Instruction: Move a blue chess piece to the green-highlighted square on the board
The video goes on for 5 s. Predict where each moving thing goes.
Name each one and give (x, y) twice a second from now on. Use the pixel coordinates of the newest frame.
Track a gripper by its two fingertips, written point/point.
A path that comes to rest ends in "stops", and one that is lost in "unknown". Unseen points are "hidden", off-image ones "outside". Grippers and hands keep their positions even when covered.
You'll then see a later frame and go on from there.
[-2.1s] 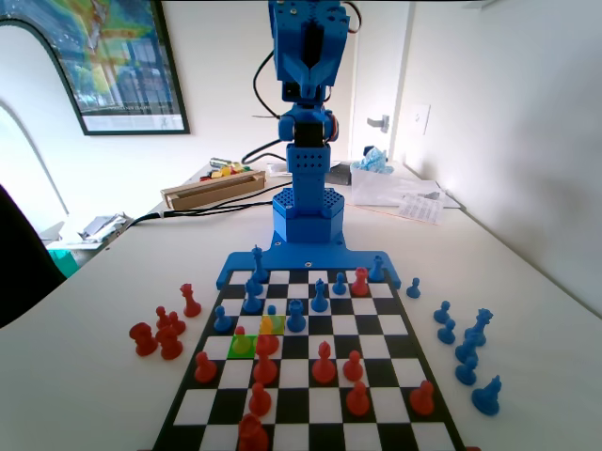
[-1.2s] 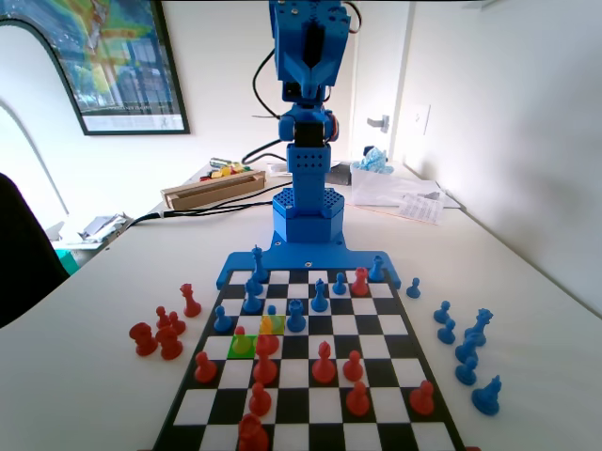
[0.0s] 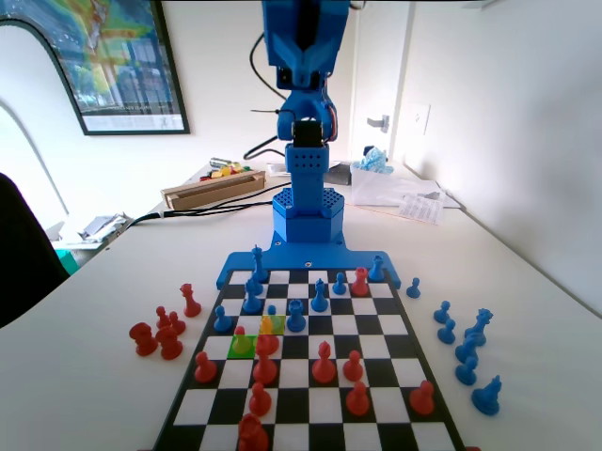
gripper: (291, 109)/(291, 109) (243, 180)/(243, 180) (231, 242)/(231, 242) (199, 303)/(199, 303) (197, 342)/(199, 344) (212, 351)/(221, 358) (224, 351)/(233, 358) (232, 359)/(241, 366) (233, 363)/(241, 369) (237, 357)/(242, 361) (236, 359)/(238, 360)

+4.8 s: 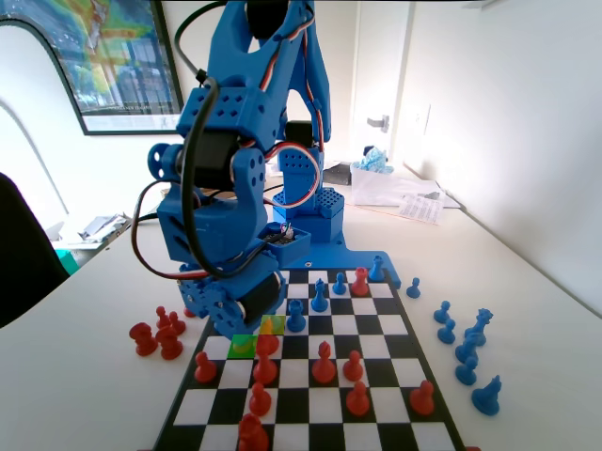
red pawn: (241, 340) (234, 334) (150, 331) (146, 355) (146, 369) (149, 372) (152, 372) stops
gripper: (237, 357)/(239, 358) (231, 350)/(232, 351) (156, 345)/(157, 347) (137, 376)/(137, 377) (145, 389)/(146, 391) (151, 389)/(152, 393) (157, 384)/(165, 400) (150, 351)/(158, 364) (227, 310)/(237, 316) (264, 306)/(272, 310) (268, 311)/(276, 314)

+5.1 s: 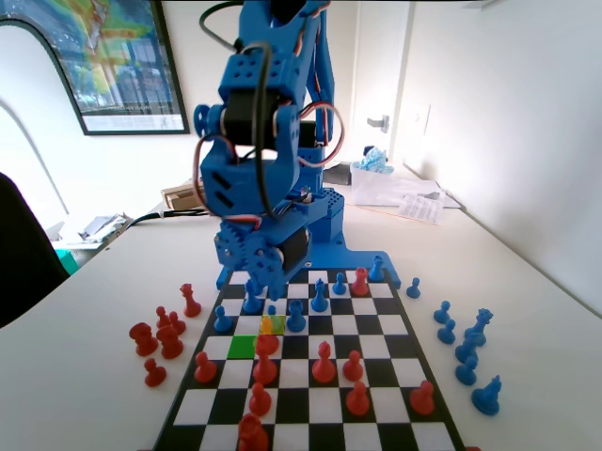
blue pawn: (273, 318) (273, 318) (273, 318) (273, 318) (273, 318) (274, 318) (275, 319) (261, 326) (248, 333) (234, 340) (240, 342)
gripper: (265, 312)/(273, 316) (260, 325)/(268, 329) (263, 332)/(272, 337) (263, 337)/(272, 341) (265, 336)/(273, 340) (266, 335)/(268, 336) (269, 329)/(271, 330) (250, 313)/(251, 314) (226, 332)/(228, 333) (229, 356)/(230, 357) (238, 357)/(240, 358)

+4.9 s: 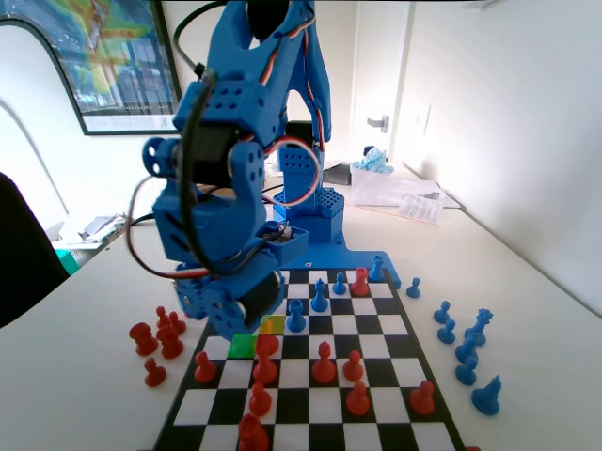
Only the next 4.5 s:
gripper: (235, 360)/(236, 361) (239, 356)/(244, 359) (240, 347)/(251, 355) (227, 321)/(238, 328) (259, 236)/(259, 236) (295, 145)/(295, 145) (305, 138)/(305, 138) (305, 122)/(305, 122) (304, 113)/(304, 113) (304, 113)/(304, 113)

